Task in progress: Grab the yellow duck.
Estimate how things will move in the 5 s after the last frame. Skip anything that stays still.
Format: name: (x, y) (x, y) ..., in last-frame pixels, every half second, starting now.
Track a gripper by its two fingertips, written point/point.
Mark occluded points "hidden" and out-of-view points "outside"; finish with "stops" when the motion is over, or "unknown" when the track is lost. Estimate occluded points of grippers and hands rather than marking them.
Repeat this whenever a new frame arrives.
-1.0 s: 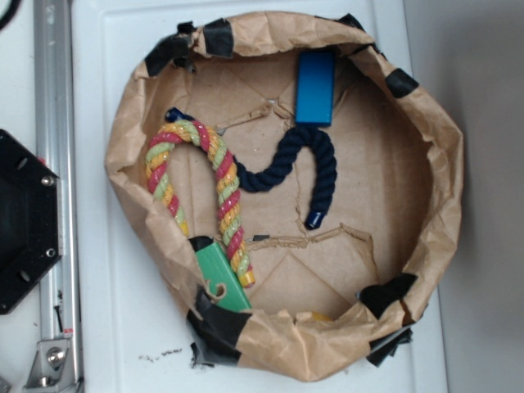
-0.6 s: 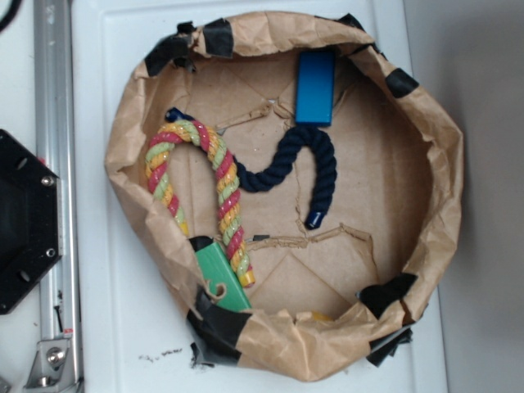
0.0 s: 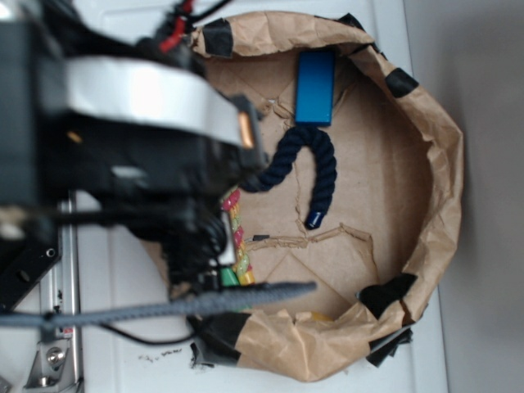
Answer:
yellow duck: (320, 327) (320, 327) (320, 327) (320, 327) (320, 327) (310, 327) (309, 332) (335, 335) (327, 325) stops
black robot gripper: (195, 242)/(196, 151) (225, 236)/(232, 150) (254, 230)/(268, 148) (289, 245)/(316, 182) (299, 282)/(348, 254) (287, 315)/(338, 297) (288, 329)/(332, 316) (294, 336)/(330, 321) (266, 293)/(303, 266) (266, 250)/(313, 215) (290, 305)/(340, 280)

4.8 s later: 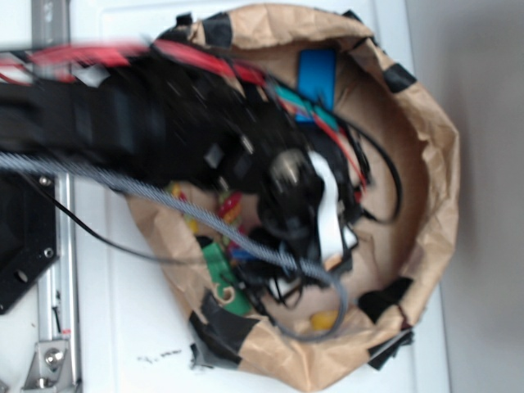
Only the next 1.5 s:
yellow duck: (327, 325) (325, 330) (327, 333) (320, 274)
black robot gripper: (282, 291)/(336, 262) (302, 328)/(346, 306) (311, 338)/(345, 321) (304, 282)/(335, 265)

